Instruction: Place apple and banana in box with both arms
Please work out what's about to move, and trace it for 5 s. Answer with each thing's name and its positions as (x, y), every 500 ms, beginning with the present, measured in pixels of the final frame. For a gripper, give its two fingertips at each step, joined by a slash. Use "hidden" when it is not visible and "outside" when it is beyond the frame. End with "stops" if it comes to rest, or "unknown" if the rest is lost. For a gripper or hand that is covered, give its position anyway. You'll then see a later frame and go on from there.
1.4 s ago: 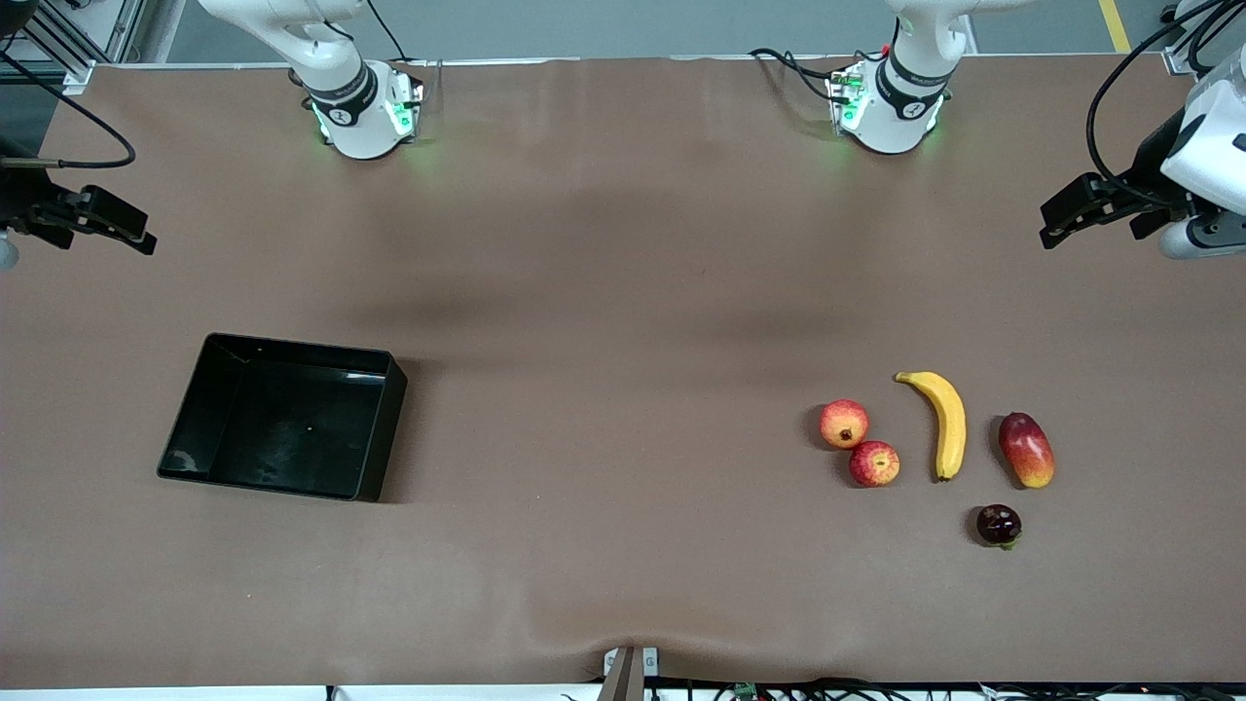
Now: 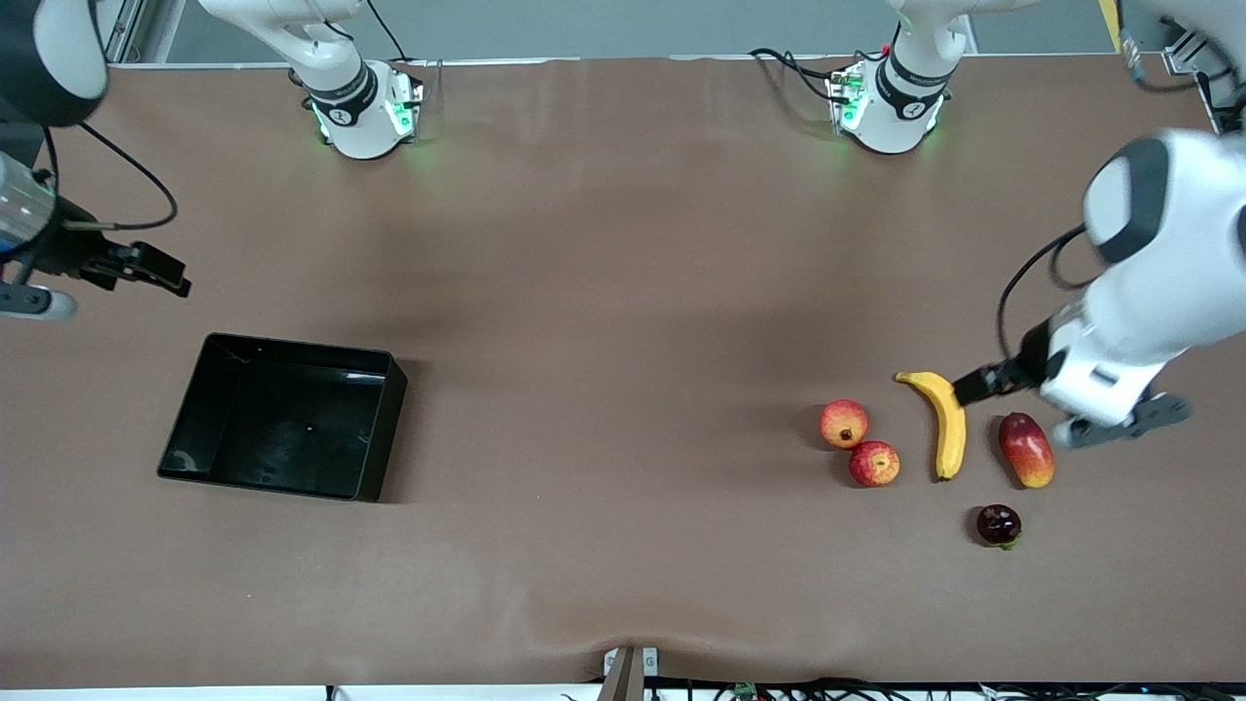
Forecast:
black box: (284, 417) (284, 417) (284, 417) (284, 417) (284, 417) (284, 417) (284, 417) (289, 409) (310, 404) (341, 402) (446, 409)
red apple: (874, 463) (874, 463) (874, 463) (874, 463) (875, 464) (881, 470) (907, 457) (934, 427) (941, 404) (942, 385) (934, 383)
robot's left gripper: (961, 400)/(1023, 383) (891, 467)/(940, 444) (867, 469)/(914, 447) (859, 470)/(904, 450) (855, 477)/(897, 458) (862, 482)/(895, 466) (889, 474)/(926, 460) (917, 440)/(960, 426) (927, 408)/(973, 395) (921, 397)/(968, 385) (910, 394)/(957, 382)
robot's right gripper: (116, 284)/(183, 291) (154, 324)/(215, 328) (183, 353)/(241, 356) (192, 380)/(247, 384) (176, 393)/(232, 397) (173, 397)/(227, 400) (184, 409)/(232, 407) (208, 407)/(217, 407) (211, 404)/(212, 404) (252, 420)/(254, 420) (359, 423)/(361, 423)

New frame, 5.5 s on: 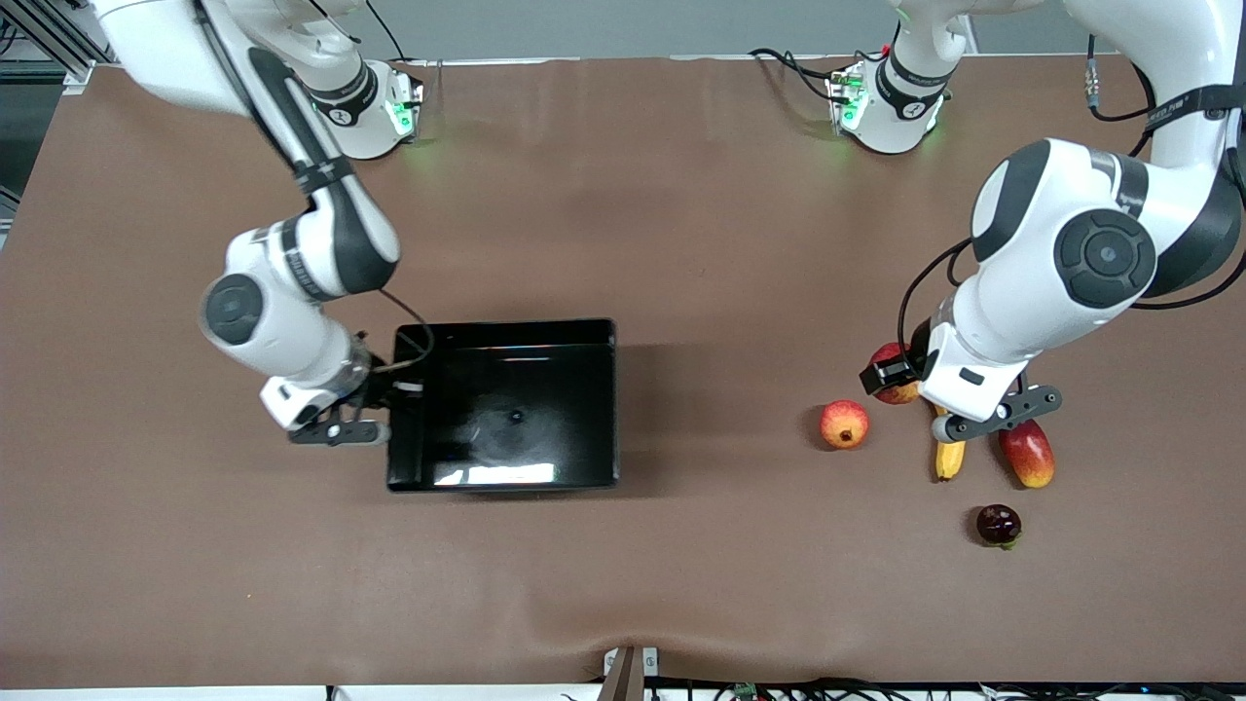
black box: (504, 405) (602, 378) (649, 366) (680, 360) stops
red apple: (897, 374) (864, 360) (850, 356) (813, 345) (763, 338) (736, 346) hidden hidden hidden (722, 345) (722, 345)
robot's left gripper: (873, 387)/(920, 372) (843, 377)/(888, 358) (827, 370)/(872, 352) (791, 360)/(835, 339) (738, 350)/(781, 330) (710, 369)/(749, 353) (708, 362)/(743, 348) (707, 357)/(743, 346) (701, 357)/(743, 344) (704, 373)/(754, 356) (802, 401)/(859, 379)
robot's right gripper: (409, 410)/(411, 410) (501, 380)/(503, 380) (552, 365)/(553, 365) (585, 355)/(587, 355) (587, 359)/(594, 359) (571, 357)/(613, 359) (568, 363)/(621, 366) (504, 390)/(559, 391) (418, 426)/(473, 423) (333, 439)/(391, 435) (227, 439)/(288, 431)

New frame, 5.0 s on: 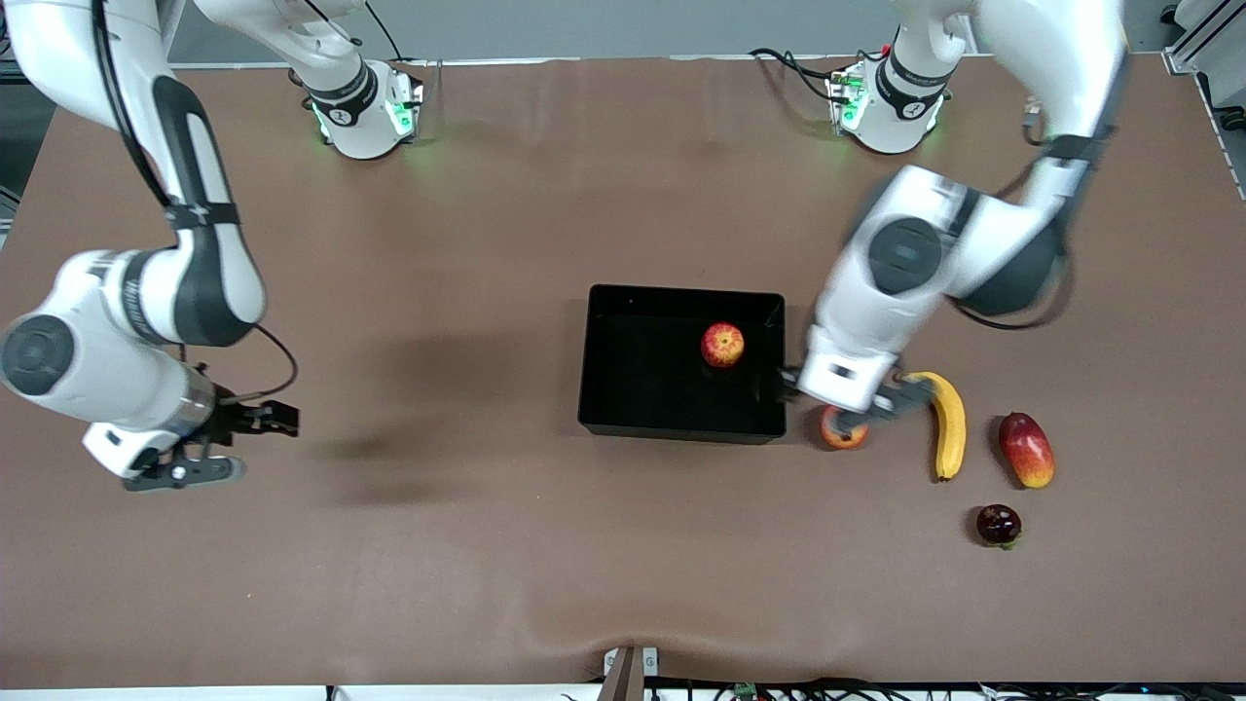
yellow banana: (944, 417) (944, 417) (944, 417) (944, 417) (949, 419) (934, 413) (901, 400) (789, 369) (715, 348) (669, 348) (652, 355)
robot's left gripper: (789, 397)/(846, 374) (916, 422)/(973, 406) (929, 427)/(979, 417) (932, 415)/(983, 409) (942, 415)/(967, 412) (954, 422)/(976, 422) (897, 397)/(922, 397) (783, 365)/(806, 363) (697, 334)/(719, 332) (665, 340)/(686, 337) (644, 347)/(665, 345)
robot's right gripper: (232, 441)/(293, 432) (158, 408)/(225, 399) (105, 351)/(175, 342) (83, 280)/(154, 274) (50, 252)/(127, 249) (44, 244)/(124, 241) (56, 228)/(134, 229) stops

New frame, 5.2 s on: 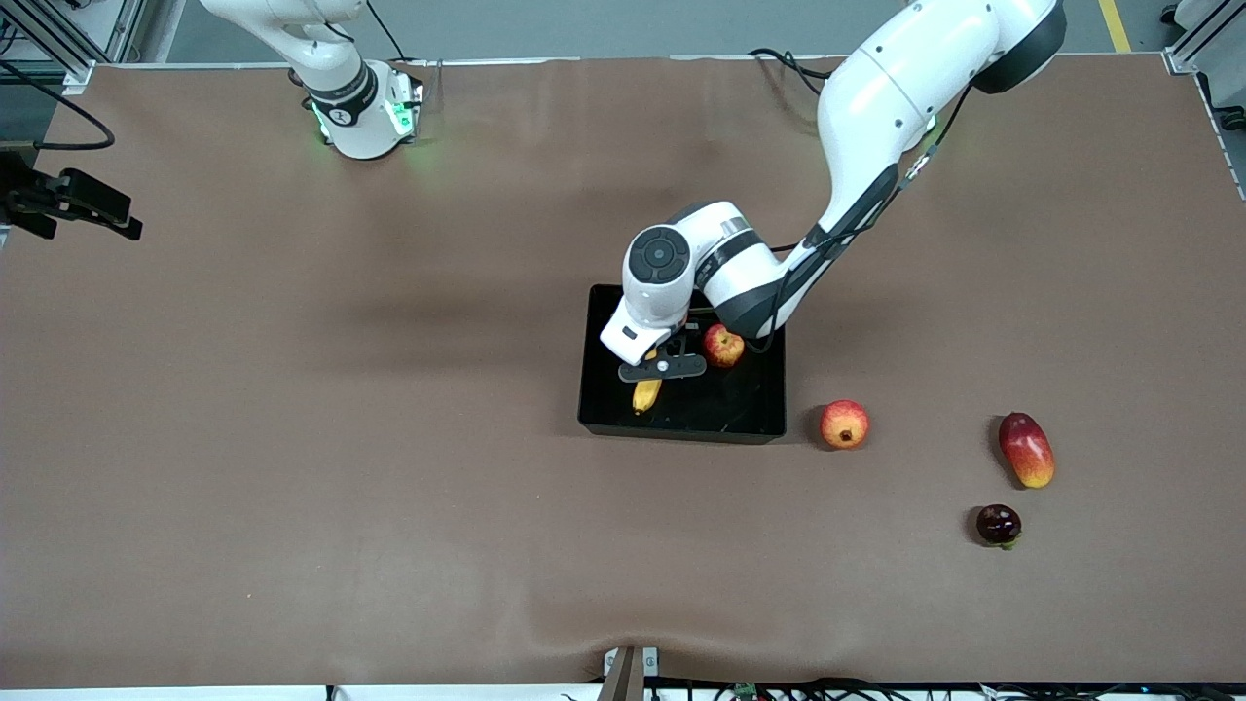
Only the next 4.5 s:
robot's left gripper: (644, 350)/(664, 348) (641, 354)/(660, 352) (633, 361)/(677, 355) (657, 404)/(712, 393) (758, 408)/(822, 394) (893, 400)/(967, 390) (977, 358)/(1060, 350) (1004, 318)/(1090, 310) (1032, 280)/(1119, 277) (1031, 252)/(1119, 249)

